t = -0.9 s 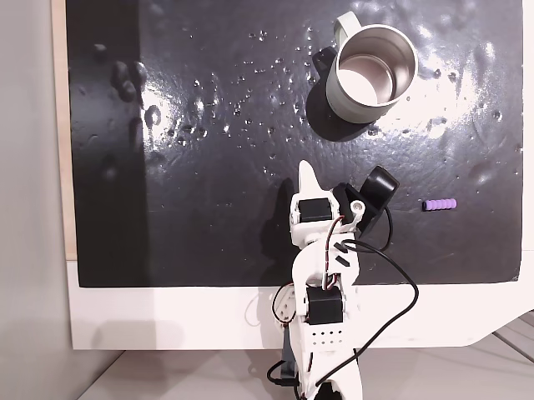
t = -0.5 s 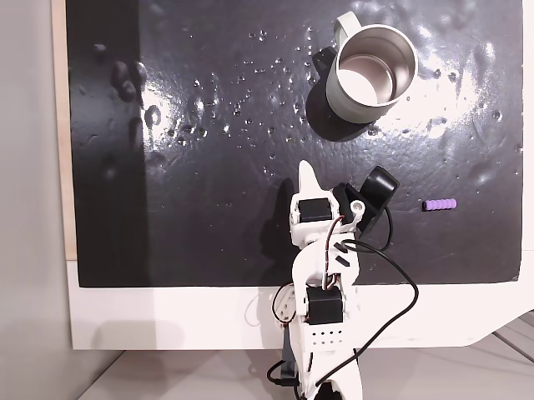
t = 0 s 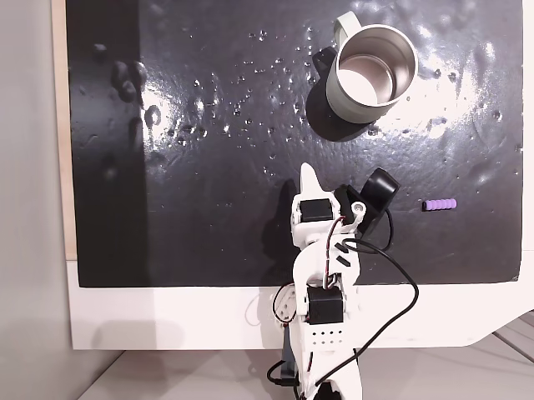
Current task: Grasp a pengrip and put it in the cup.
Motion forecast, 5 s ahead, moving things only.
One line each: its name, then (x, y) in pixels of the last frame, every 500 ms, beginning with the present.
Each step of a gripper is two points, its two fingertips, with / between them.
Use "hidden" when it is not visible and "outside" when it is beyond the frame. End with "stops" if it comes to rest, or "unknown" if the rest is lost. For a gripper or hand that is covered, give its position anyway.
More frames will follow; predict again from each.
purple pen grip: (440, 204) (440, 204) (440, 204) (440, 204) (440, 204) (440, 204) (440, 205) (445, 209) (456, 218) (472, 206) (474, 163)
gripper: (313, 168)/(313, 168) (331, 186)/(331, 186) (386, 229)/(386, 229) (446, 241)/(449, 229) (478, 240)/(492, 201) (464, 226)/(474, 190) (438, 225)/(441, 193) (435, 227)/(435, 220) (444, 228)/(445, 226) (484, 221)/(484, 220) (470, 171)/(470, 170)

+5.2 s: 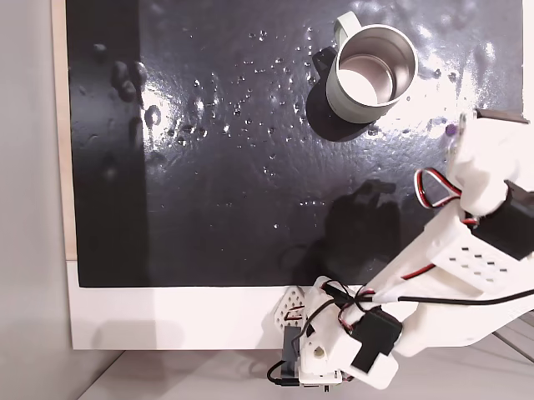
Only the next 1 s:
purple pen grip: (466, 132) hidden (381, 53)
gripper: (464, 133)/(465, 132) (396, 65)/(396, 64) (386, 62)/(390, 22)

